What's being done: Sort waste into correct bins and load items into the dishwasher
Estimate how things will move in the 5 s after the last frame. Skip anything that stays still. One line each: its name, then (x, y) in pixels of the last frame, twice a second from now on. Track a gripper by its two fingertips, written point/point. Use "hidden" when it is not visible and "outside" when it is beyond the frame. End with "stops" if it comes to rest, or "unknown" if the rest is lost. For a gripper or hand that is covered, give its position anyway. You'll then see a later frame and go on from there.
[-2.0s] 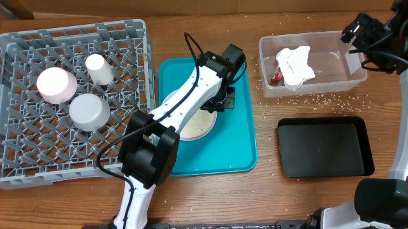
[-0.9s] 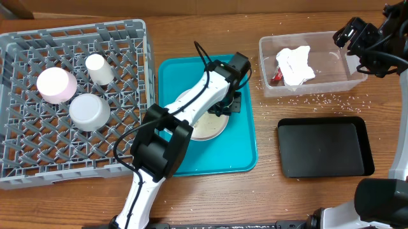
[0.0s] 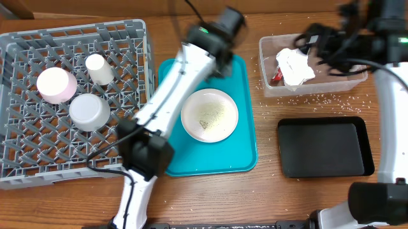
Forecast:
pink plate: (209, 115) (209, 115) (209, 115) (209, 115) (209, 115) (207, 117) (208, 114) (208, 111) (213, 105) (219, 93) (230, 79)
rice with food scraps: (211, 116) (215, 120) (215, 120) (215, 120) (215, 119) (214, 118) (213, 115) (213, 112) (217, 107) (223, 97) (233, 87)
robot's left gripper: (207, 70)/(214, 70) (108, 61)/(139, 49) (89, 67)/(119, 52) (90, 68)/(120, 53) stops
robot's right gripper: (289, 45)/(317, 57) (206, 85)/(228, 80) (177, 131)/(191, 119) (176, 130)/(188, 123) (175, 131)/(186, 125) (179, 127)/(183, 125) (183, 123)/(183, 123) (181, 120)/(181, 120) (188, 114)/(188, 114) (192, 97)/(192, 97) (203, 87)/(203, 87)

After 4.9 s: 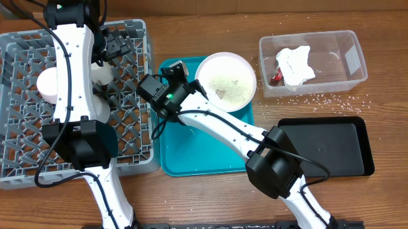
pink plate: (226, 82) (243, 71) (297, 78) (312, 87) (327, 97) (337, 104) (339, 107) (341, 110) (342, 113) (342, 115) (338, 116)
rice with food scraps: (229, 88) (244, 84) (300, 94) (312, 105) (325, 115) (333, 124) (335, 131) (337, 138) (336, 143) (336, 148) (335, 149)
robot's right gripper: (200, 91)/(200, 90) (216, 76)/(216, 76) (273, 63)/(273, 63) (322, 56)/(322, 56) (331, 73)/(331, 73) (339, 72)/(339, 72) (338, 80)/(338, 80) (345, 79)/(345, 79) (338, 90)/(338, 90) (354, 88)/(354, 88) (350, 84)/(350, 84)

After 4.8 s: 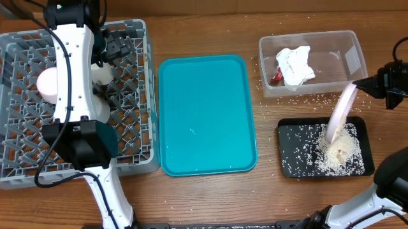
pink plate: (341, 113) (334, 119) (329, 122) (330, 117) (328, 107) (324, 54) (225, 37) (152, 48) (145, 60) (138, 72) (131, 80)
robot's left gripper: (90, 72)/(120, 57) (90, 72)/(120, 57) (90, 72)/(120, 57) (90, 72)/(120, 57) (90, 71)/(120, 56) (90, 66)/(120, 50) (65, 83)/(93, 64) (34, 104)/(59, 79) (36, 105)/(60, 80) (38, 105)/(62, 79) (51, 97)/(75, 72)
robot's right gripper: (353, 84)/(353, 84) (345, 93)/(345, 93) (344, 96)/(344, 96) (346, 90)/(346, 90) (347, 86)/(347, 86) (337, 41)/(337, 41) (217, 5)/(217, 5) (156, 40)/(156, 40) (141, 46)/(141, 46) (133, 46)/(142, 57) (166, 37)/(183, 52)

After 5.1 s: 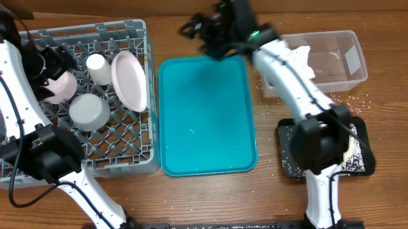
robot's left gripper: (58, 93)/(82, 69) (94, 60)/(123, 46) (106, 44)/(141, 36) stops
robot's right gripper: (185, 30)/(205, 46) (279, 14)/(309, 34) (311, 41)/(344, 62) (340, 61)/(385, 81) (342, 132)/(389, 142) (329, 130)/(373, 135) (298, 117)/(335, 113) (291, 125)/(326, 119) (293, 129)/(328, 125) stops

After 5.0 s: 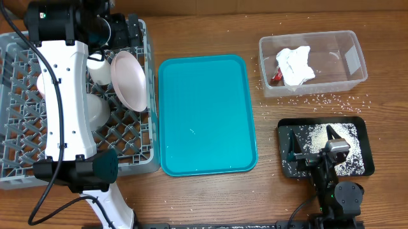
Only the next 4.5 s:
robot's left gripper: (105, 44)/(140, 36) (112, 63)/(147, 56) (118, 101)/(152, 100) (121, 123)/(154, 124) (120, 130)/(153, 131) (117, 134)/(150, 135) stops

